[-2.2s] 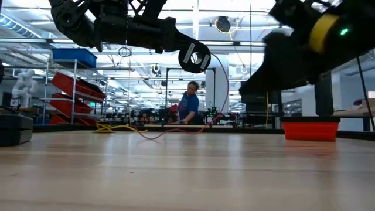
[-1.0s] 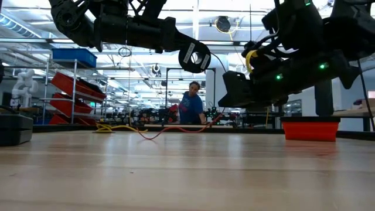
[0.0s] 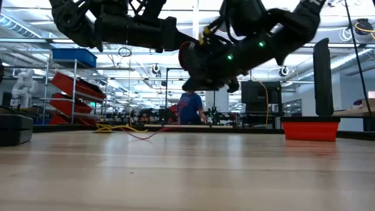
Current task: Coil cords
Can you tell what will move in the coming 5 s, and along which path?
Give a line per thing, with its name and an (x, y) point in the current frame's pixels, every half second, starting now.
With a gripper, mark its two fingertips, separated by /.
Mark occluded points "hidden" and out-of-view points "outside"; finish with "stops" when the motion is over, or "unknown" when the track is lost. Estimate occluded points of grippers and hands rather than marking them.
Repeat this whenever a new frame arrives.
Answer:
black wire spool: (195, 57) (195, 54) (195, 46) (195, 34) (195, 35) (195, 39) (193, 51) (193, 53) (193, 55) stops
red wire: (168, 103) (164, 101) (169, 94) (177, 83) (177, 84) (176, 86) (176, 90) (181, 84) (191, 76) (203, 73) (207, 78)
robot's left gripper: (197, 41)/(197, 41) (198, 41)/(198, 41) (196, 29)/(196, 29) (194, 21)/(194, 21) (193, 14)/(193, 14) (194, 25)/(194, 25) (194, 36)/(194, 36) (195, 42)/(195, 42) stops
robot's right gripper: (186, 89)/(186, 89) (181, 84)/(182, 84) (187, 68)/(187, 68) (189, 56)/(189, 56) (190, 63)/(190, 63) (184, 59)/(184, 59) (182, 57)/(182, 57) (185, 41)/(185, 41) (201, 32)/(201, 32) (218, 47)/(218, 47) (227, 61)/(230, 61)

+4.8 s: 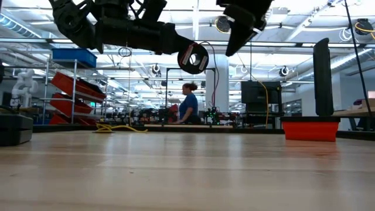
black wire spool: (193, 59) (194, 56) (194, 54) (194, 53) stops
red wire: (207, 76) (207, 80) (207, 83) (205, 82) (205, 81) (206, 79) (210, 81) (208, 80) (206, 79) (204, 72) (213, 69)
robot's left gripper: (196, 44)/(196, 44) (196, 41)/(196, 41) (196, 40)/(196, 40) (196, 39)/(196, 39) (196, 35)/(196, 35) stops
robot's right gripper: (228, 55)/(229, 55) (214, 67)/(217, 68) (198, 36)/(201, 37) (193, 36)/(196, 38) (192, 37)/(195, 39) (190, 33)/(193, 36) (201, 39)/(204, 40) (195, 36)/(198, 37) (192, 33)/(195, 35) (169, 39)/(172, 40) (197, 24)/(201, 22)

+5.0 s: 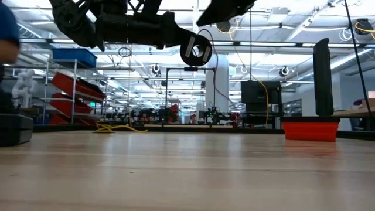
red wire: (213, 69) (206, 77) (206, 79) (204, 79) (203, 79) (201, 79) (203, 79) (201, 79) (203, 79) (206, 77) (203, 80)
robot's right gripper: (197, 24)/(201, 22) (209, 35)/(213, 34) (215, 44)/(218, 43) (220, 53)/(221, 53) (214, 64)/(219, 66) (209, 65)/(214, 67) (211, 66)/(215, 69) (208, 64)/(213, 67) (206, 66)/(211, 68) (212, 67)/(212, 67) (208, 79)/(208, 79)

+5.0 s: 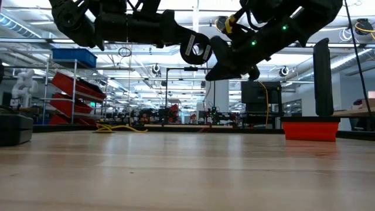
black wire spool: (196, 49) (194, 52) (192, 56) (192, 56) (192, 55) (193, 53) (193, 56) stops
red wire: (203, 80) (182, 83) (185, 84) (185, 80) (186, 76) (191, 67) (196, 65) (198, 64) (191, 62) (184, 62) (184, 60)
robot's left gripper: (198, 34)/(198, 34) (196, 37)/(196, 37) (193, 40)/(193, 40) (195, 41)/(195, 41) (196, 42)/(196, 42) (196, 42)/(196, 42) (196, 45)/(196, 45) (197, 44)/(197, 44) (197, 42)/(197, 42) stops
robot's right gripper: (208, 79)/(208, 79) (179, 80)/(179, 80) (185, 79)/(185, 79) (184, 70)/(184, 70) (179, 57)/(179, 57) (186, 39)/(186, 39) (214, 31)/(214, 31) (229, 48)/(229, 48) (199, 77)/(201, 76) (188, 72)/(191, 72) (184, 69)/(187, 69)

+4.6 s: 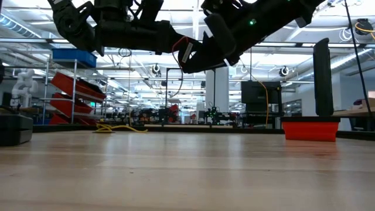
black wire spool: (193, 56) (193, 56) (193, 55) (194, 55) (194, 54) (195, 51) (195, 53) (196, 47) (198, 36) (197, 49) (199, 63)
red wire: (183, 62) (185, 60) (187, 58) (192, 52) (200, 49) (200, 53) (201, 53) (206, 53) (198, 47) (193, 59) (192, 70)
robot's left gripper: (197, 42)/(197, 42) (197, 41)/(197, 41) (197, 41)/(197, 41) (197, 41)/(197, 41) (197, 40)/(197, 40) (198, 36)/(198, 36) (198, 39)/(198, 39) (198, 34)/(198, 34) (198, 19)/(198, 19) (199, 35)/(199, 35) (201, 50)/(201, 50)
robot's right gripper: (186, 70)/(188, 70) (184, 69)/(187, 69) (176, 81)/(177, 81) (187, 50)/(187, 50) (223, 54)/(223, 54) (205, 83)/(205, 83) (200, 75)/(200, 75) (218, 75)/(218, 75) (198, 67)/(198, 67) (178, 67)/(178, 67) (172, 78)/(172, 78)

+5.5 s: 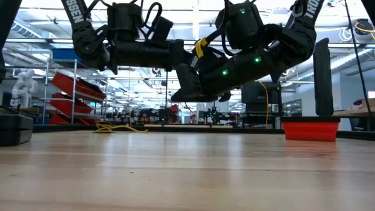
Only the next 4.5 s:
black wire spool: (198, 68) (196, 80) (195, 104) (195, 120) (196, 125) (196, 131) stops
red wire: (193, 79) (195, 88) (198, 109) (202, 125) (201, 129) (200, 133) stops
robot's left gripper: (202, 60)/(202, 60) (200, 67)/(200, 67) (201, 89)/(201, 89) (202, 112)/(202, 113) (200, 119)/(199, 128) (199, 119)/(197, 130) (177, 36)/(180, 40) (128, 35)/(130, 35) (113, 50)/(115, 49) (112, 58)/(115, 57)
robot's right gripper: (173, 97)/(176, 97) (172, 103)/(177, 104) (183, 119)/(188, 120) (201, 102)/(204, 105) (236, 22)/(238, 28) (250, 20)/(252, 24) outside outside outside (310, 14)/(305, 17)

